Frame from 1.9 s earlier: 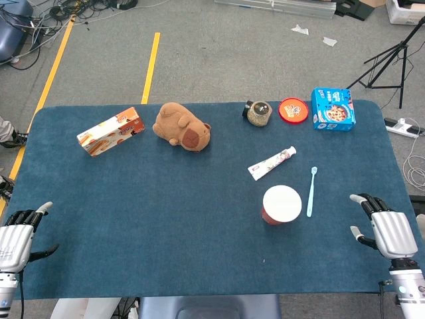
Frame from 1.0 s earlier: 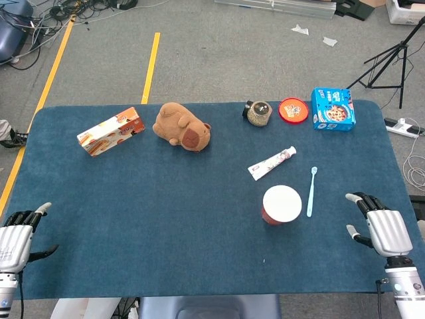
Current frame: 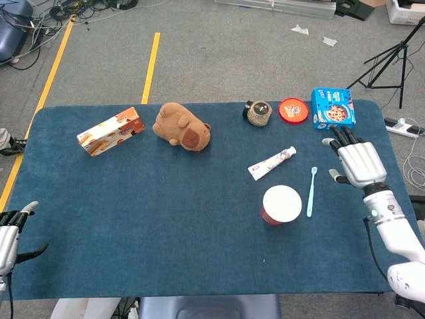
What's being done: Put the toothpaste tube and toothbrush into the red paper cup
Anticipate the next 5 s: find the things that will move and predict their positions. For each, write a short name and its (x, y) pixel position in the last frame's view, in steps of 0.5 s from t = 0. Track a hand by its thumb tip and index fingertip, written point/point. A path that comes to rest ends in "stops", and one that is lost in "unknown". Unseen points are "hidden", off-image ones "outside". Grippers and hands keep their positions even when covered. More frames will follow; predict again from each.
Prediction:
left robot hand: (48, 244)/(38, 203) (38, 243)/(25, 202) (32, 242)/(16, 201) (29, 241)/(12, 201) (26, 241)/(9, 201) (25, 242)/(8, 201) (27, 242)/(11, 202) stops
right robot hand: (330, 170)/(323, 141) (313, 156)/(304, 131) (296, 159)/(285, 136) (283, 165)/(271, 144) (275, 171)/(262, 152) (274, 172)/(261, 153) (276, 172)/(262, 153) (281, 173)/(267, 153) (277, 174)/(263, 156) (272, 175)/(258, 158) (270, 174)/(257, 158)

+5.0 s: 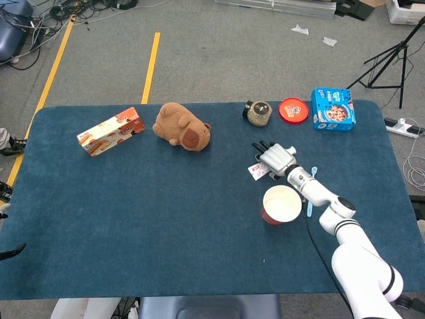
white toothpaste tube: (271, 164) (272, 164) (272, 164) (272, 163) (273, 161) (275, 154) (278, 150) (276, 146) (275, 146) (277, 152) (287, 169)
left robot hand: (26, 243)/(10, 205) (25, 243)/(9, 205) (24, 243)/(7, 204) (23, 243)/(7, 204) (24, 243)/(7, 204) (26, 243)/(10, 205) (29, 244)/(13, 205) (30, 244)/(15, 205) (31, 245)/(17, 205) (34, 246)/(21, 206) (37, 246)/(25, 206)
right robot hand: (270, 174)/(257, 158) (269, 173)/(259, 159) (269, 171)/(261, 159) (268, 171)/(261, 159) (270, 169)/(262, 158) (272, 162)/(266, 149) (274, 158)/(268, 144) (278, 153)/(273, 136) (279, 154)/(274, 136) (283, 160)/(277, 140) (293, 177)/(286, 157)

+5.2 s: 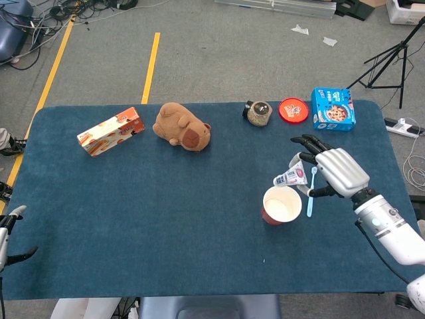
white toothpaste tube: (292, 177) (300, 194) (300, 198) (295, 201) (290, 202) (286, 204) (281, 205) (278, 205) (277, 205) (275, 206) (270, 206)
right robot hand: (297, 185)/(290, 165) (306, 202)/(298, 182) (305, 207)/(298, 187) (300, 208)/(293, 188) (295, 209)/(288, 190) (291, 211)/(284, 193) (287, 212)/(279, 194) (283, 211)/(274, 194) stops

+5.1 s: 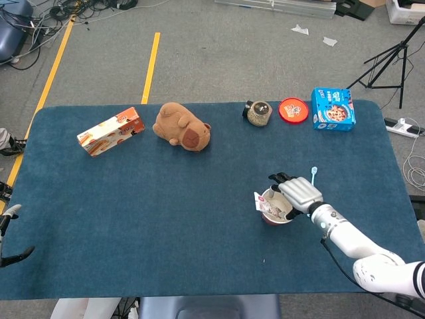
right robot hand: (281, 214)/(271, 195) (287, 213)/(277, 194) (300, 205)/(291, 184) (330, 196)/(320, 175) (341, 202)/(330, 178) (345, 211)/(332, 183) (340, 216)/(321, 180) (330, 212)/(311, 177) (319, 210)/(301, 175) (312, 209)/(296, 174) (307, 207)/(291, 172)

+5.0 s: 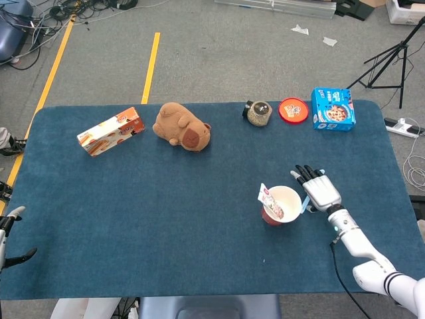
light blue toothbrush: (311, 191) (311, 192) (311, 192) (311, 192) (311, 192) (311, 192) (311, 192) (312, 193) (313, 193) (313, 186) (313, 175)
right robot hand: (307, 207)/(291, 172) (300, 203)/(282, 167) (304, 202)/(292, 173) (305, 203)/(299, 184) (304, 203)/(298, 189) (303, 202)/(298, 191) (303, 202)/(299, 192) (303, 201)/(300, 193) (303, 199)/(300, 192) (302, 193)/(299, 185) (299, 181)/(298, 173)

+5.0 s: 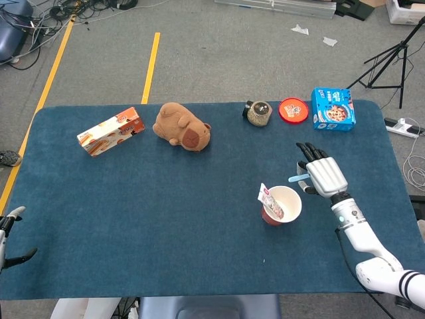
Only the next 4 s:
light blue toothbrush: (313, 175) (305, 169) (289, 182) (280, 196) (282, 203) (281, 209) (287, 214) stops
right robot hand: (299, 181)/(298, 173) (294, 176)/(293, 167) (283, 188)/(281, 179) (278, 202)/(276, 192) (280, 208)/(278, 197) (281, 211)/(280, 203) (285, 212)/(282, 200) (303, 211)/(297, 189) (337, 213)/(332, 185)

